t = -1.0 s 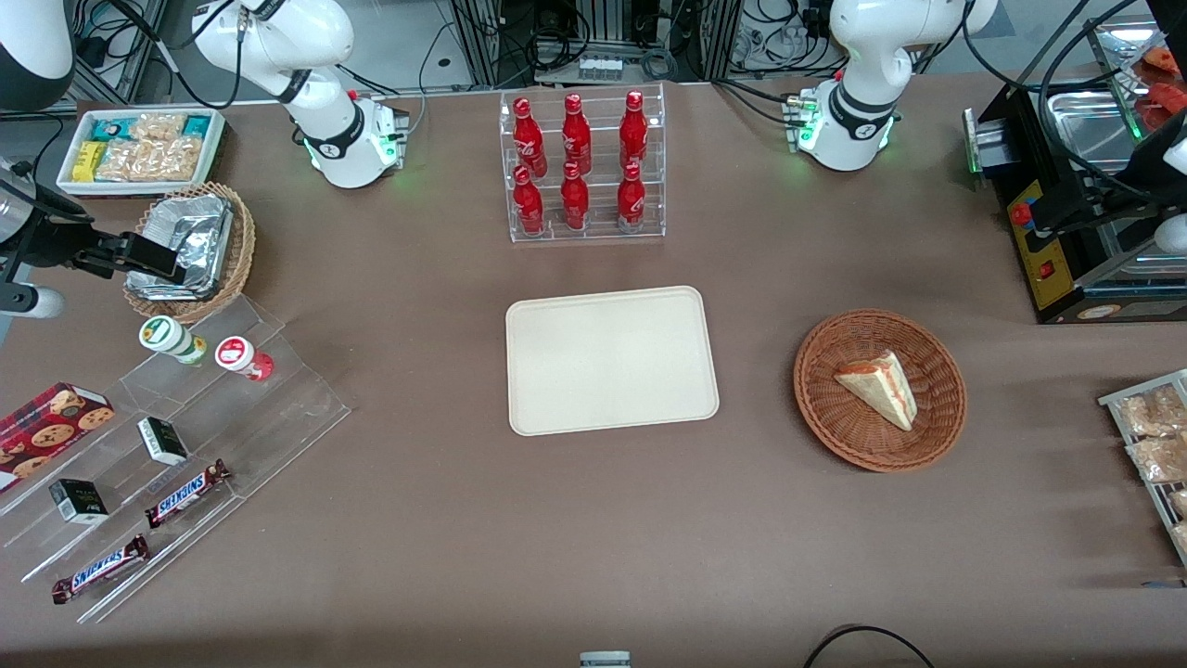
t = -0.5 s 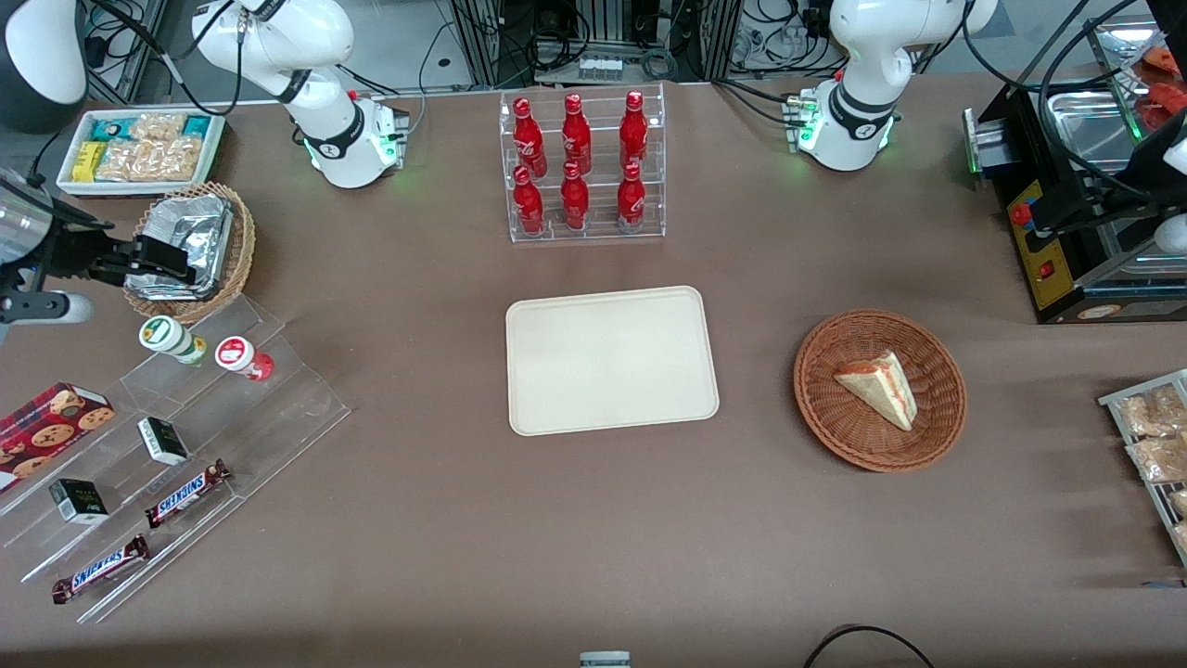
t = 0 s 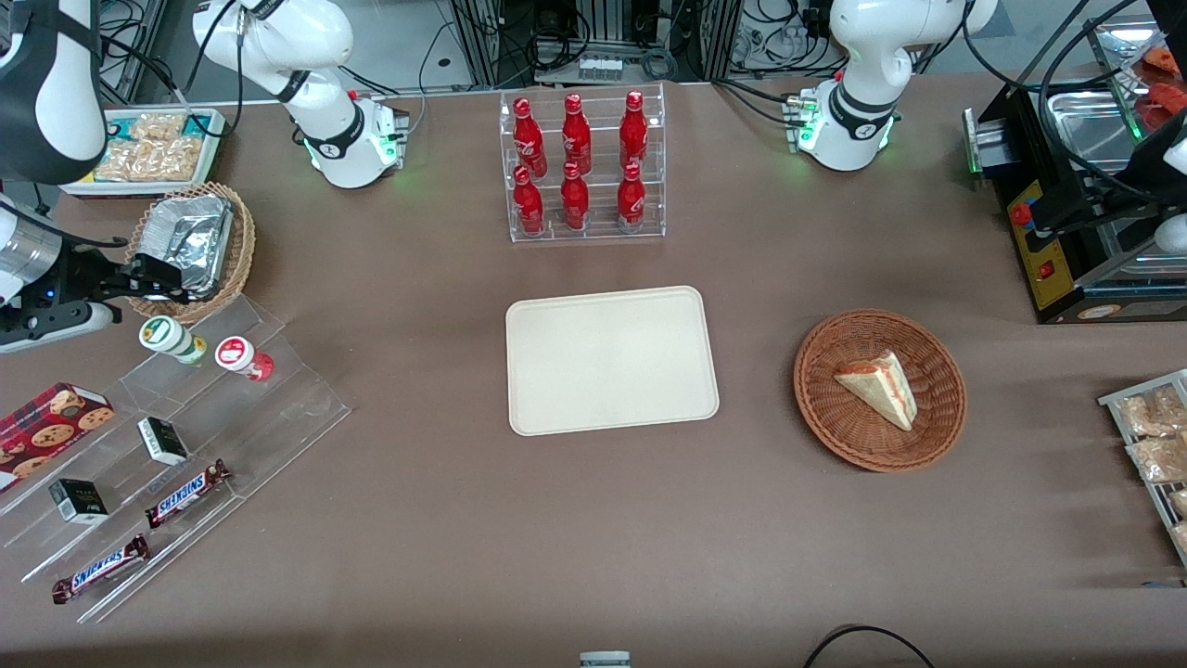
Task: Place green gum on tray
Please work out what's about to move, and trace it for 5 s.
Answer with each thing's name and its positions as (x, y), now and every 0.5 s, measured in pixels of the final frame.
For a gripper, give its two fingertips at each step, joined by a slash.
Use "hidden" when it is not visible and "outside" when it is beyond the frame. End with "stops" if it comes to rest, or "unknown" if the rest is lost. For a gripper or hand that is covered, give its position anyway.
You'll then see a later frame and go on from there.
green-lidded gum bottle: (172, 340) (172, 340) (172, 340) (172, 340) (172, 340) (172, 340) (172, 340) (162, 336) (198, 324) (348, 322) hidden
gripper: (124, 316)/(185, 300) (104, 341)/(163, 313) (125, 348)/(181, 320) (127, 351)/(182, 323) (134, 351)/(188, 323) (134, 348)/(187, 321) (146, 347)/(185, 327) (140, 344)/(173, 325) (161, 326)/(198, 307) (323, 318)/(363, 308) (491, 325)/(528, 323)

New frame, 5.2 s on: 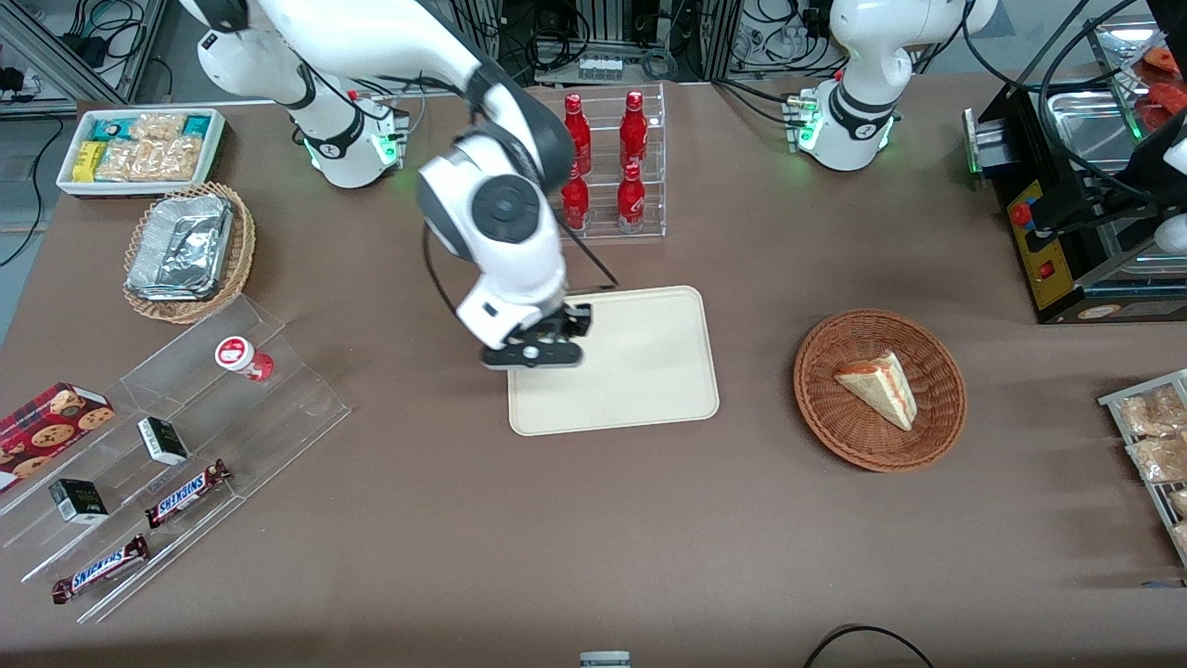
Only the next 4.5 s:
gripper: (530, 340)/(565, 339) (594, 345)/(625, 346) (600, 343)/(630, 343) (597, 345)/(630, 345) (571, 356)/(624, 357) (392, 323)/(456, 317) (225, 276)/(290, 274) (121, 271)/(185, 270) (93, 269)/(158, 268) (98, 284)/(164, 282)

